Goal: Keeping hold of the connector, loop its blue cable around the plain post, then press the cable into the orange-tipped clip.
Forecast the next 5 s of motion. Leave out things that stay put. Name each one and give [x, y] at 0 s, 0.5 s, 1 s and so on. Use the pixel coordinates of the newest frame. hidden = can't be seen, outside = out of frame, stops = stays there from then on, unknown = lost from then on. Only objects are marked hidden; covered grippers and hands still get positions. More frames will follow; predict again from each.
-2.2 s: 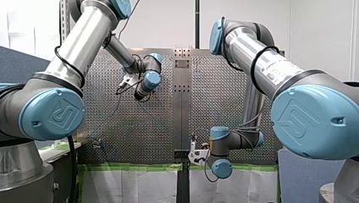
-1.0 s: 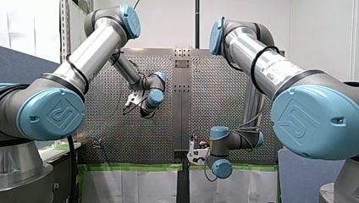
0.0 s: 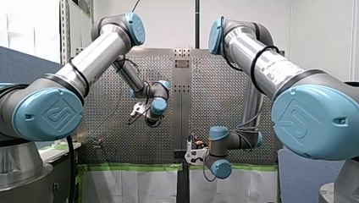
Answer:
robot's left gripper: [152, 122] [157, 131] [164, 142] [175, 145] [179, 147] [179, 147] [181, 146] [182, 144] [181, 144] [183, 143] [185, 142]
robot's right gripper: [200, 147] [200, 147] [200, 148] [199, 148] [200, 148] [206, 150] [206, 151] [207, 152] [208, 152] [209, 152] [215, 150]

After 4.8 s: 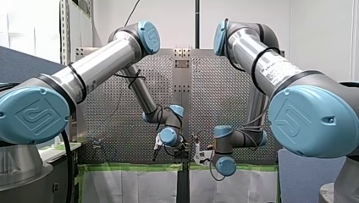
robot's left gripper: [184, 146] [186, 138] [184, 138] [184, 141] [182, 143] [180, 143] [179, 143] [178, 144] [177, 146] [174, 148] [175, 148]
robot's right gripper: [212, 151] [217, 148] [220, 147] [221, 147] [223, 146] [225, 151] [224, 149] [225, 149] [225, 149] [223, 150] [219, 152]

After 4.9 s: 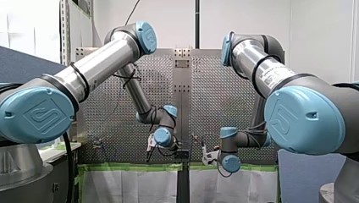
robot's left gripper: [176, 146] [179, 145] [184, 141] [186, 140] [185, 141] [184, 141] [183, 141] [180, 143] [189, 145] [191, 148] [189, 145]
robot's right gripper: [219, 151] [218, 152] [218, 153] [218, 153] [218, 153] [218, 153] [218, 153] [215, 153] [210, 154] [206, 154] [204, 154]

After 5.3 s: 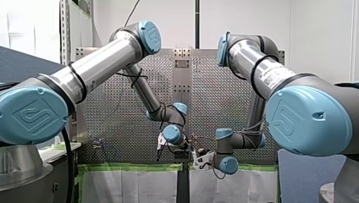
robot's left gripper: [186, 144] [181, 146] [181, 153] [180, 153] [177, 152] [184, 152] [187, 149] [186, 148] [188, 142] stops
robot's right gripper: [203, 154] [203, 154] [203, 154] [203, 154] [203, 155] [208, 154] [211, 151] [211, 149] [213, 147] [215, 141] [215, 140]

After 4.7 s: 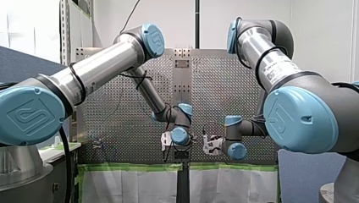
robot's left gripper: [187, 140] [186, 141] [184, 140] [183, 142] [182, 140] [176, 143] [179, 141] [186, 133] [187, 144] [190, 145] [195, 140]
robot's right gripper: [215, 141] [215, 141] [215, 138] [218, 136] [222, 135] [224, 138] stops

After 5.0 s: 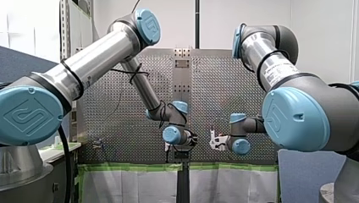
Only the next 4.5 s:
robot's left gripper: [195, 140] [194, 141] [193, 141] [189, 144] [189, 144] [189, 144] [187, 146] [183, 137] [178, 124] [173, 117]

